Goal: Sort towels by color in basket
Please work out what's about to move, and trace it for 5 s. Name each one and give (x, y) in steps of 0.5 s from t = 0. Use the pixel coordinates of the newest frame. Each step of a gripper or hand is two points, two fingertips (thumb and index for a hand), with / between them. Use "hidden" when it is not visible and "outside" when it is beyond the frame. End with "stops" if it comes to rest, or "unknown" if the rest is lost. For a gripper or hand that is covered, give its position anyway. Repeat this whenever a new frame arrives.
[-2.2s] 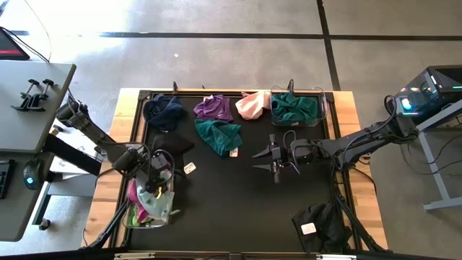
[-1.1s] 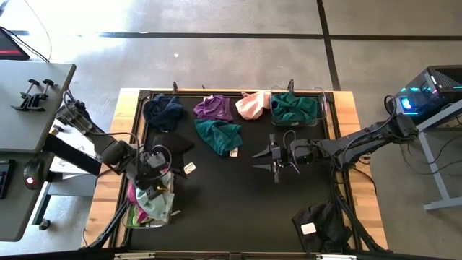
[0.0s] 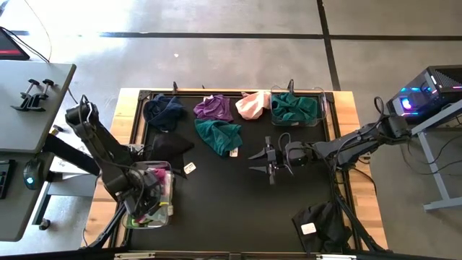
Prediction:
left gripper: (154, 212)/(147, 215) (156, 207)/(149, 212) (156, 212)/(150, 217) (152, 212)/(146, 216) (152, 207)/(146, 212) (155, 210)/(149, 214) (159, 207)/(154, 209) (180, 195)/(174, 200) (200, 184)/(193, 190) (215, 164)/(211, 170) (222, 161)/(220, 165)
right gripper: (248, 159)/(248, 168) (248, 159)/(248, 168) (248, 159)/(248, 168) (248, 159)/(248, 168) (248, 159)/(248, 168) (248, 159)/(248, 168) (248, 159)/(248, 168) (247, 157)/(248, 166) (247, 155)/(248, 165) (247, 150)/(247, 159) (249, 146)/(248, 156)
passer-by's hand: outside outside outside outside outside outside outside outside (407, 121)/(404, 126) (376, 98)/(375, 105) (325, 68)/(327, 77)

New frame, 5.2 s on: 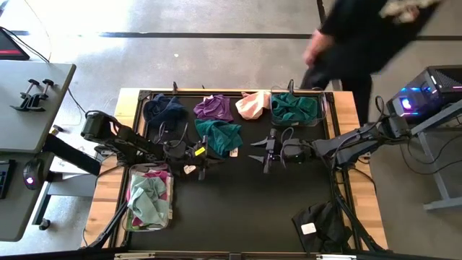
teal towel: (219, 136) (219, 136) (219, 136) (220, 139) (240, 138) (276, 122) (293, 108) (294, 108) stops
left gripper: (225, 160)/(224, 163) (225, 161)/(224, 164) (218, 164)/(217, 167) (205, 159)/(204, 162) stops
right gripper: (250, 144)/(248, 155) (248, 145)/(246, 155) (234, 143)/(232, 153) (219, 140)/(218, 147) (243, 138)/(242, 141) (280, 122)/(281, 126) (292, 110)/(294, 113) (291, 110)/(294, 114) (291, 106)/(295, 110) (287, 110)/(290, 113) (285, 107)/(289, 111)
passer-by's hand: (305, 56)/(308, 65) (257, 9)/(261, 15) outside outside outside outside outside outside outside outside outside

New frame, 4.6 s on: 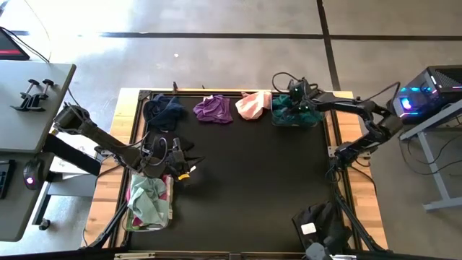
black towel: (321, 228) (321, 228) (321, 228) (321, 228) (321, 228) (322, 229) (315, 227) (288, 189) (298, 116) (298, 104) (297, 107)
left gripper: (205, 157)/(204, 159) (205, 157)/(204, 159) (205, 157)/(204, 159) (205, 157)/(204, 159) (205, 155)/(204, 157) (205, 154)/(204, 156) (205, 154)/(204, 156) (205, 153)/(204, 155) (205, 153)/(204, 155) (204, 146)/(203, 150) (202, 137)/(201, 143)
right gripper: (286, 112)/(289, 115) (285, 105)/(289, 110) (269, 128)/(268, 136) (287, 204)/(295, 212) (298, 214)/(309, 219) (309, 223)/(320, 227) (310, 224)/(313, 226) (286, 183)/(288, 186) (294, 114)/(294, 118) (293, 104)/(294, 109) (288, 110)/(291, 114)

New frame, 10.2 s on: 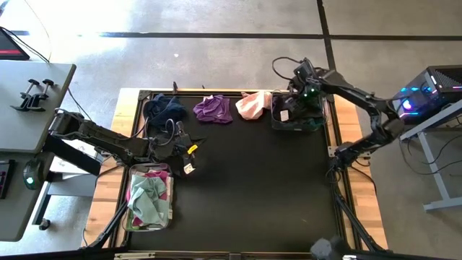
left gripper: (207, 137)/(205, 141) (207, 137)/(205, 141) (207, 137)/(205, 141) (207, 137)/(205, 141) (207, 138)/(205, 141) (206, 134)/(205, 138) (207, 132)/(207, 136) (209, 131)/(209, 134) (213, 133)/(213, 136) (215, 134)/(215, 137) (218, 118)/(219, 126)
right gripper: (289, 109)/(292, 113) (282, 116)/(285, 119) (283, 118)/(286, 120) (292, 123)/(295, 125) (290, 115)/(292, 119) (274, 122)/(272, 128) (261, 133)/(260, 139) (250, 144)/(250, 150) (243, 145)/(242, 155) stops

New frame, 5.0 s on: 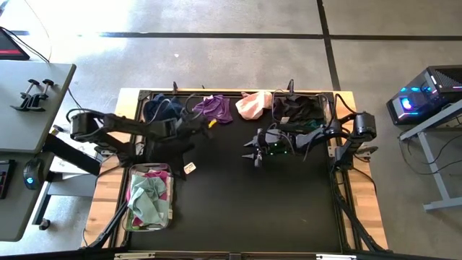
purple towel: (214, 109) (217, 111) (219, 112) (224, 119) (237, 144) (243, 160) (249, 154) (279, 118) (295, 110) (298, 109) (301, 107)
left gripper: (218, 118)/(219, 126) (219, 117)/(219, 123) (220, 116)/(220, 121) (223, 120)/(223, 123) (236, 140)/(235, 143) (243, 150)/(243, 155) (239, 150)/(238, 160) (227, 147)/(222, 158) stops
right gripper: (243, 145)/(242, 156) (244, 145)/(242, 156) (244, 146)/(243, 156) (245, 145)/(244, 156) (246, 144)/(245, 156) (241, 149)/(241, 159) (245, 149)/(245, 152) (275, 119)/(274, 122) (285, 117)/(286, 120) (289, 113)/(292, 116) (295, 105)/(299, 109)

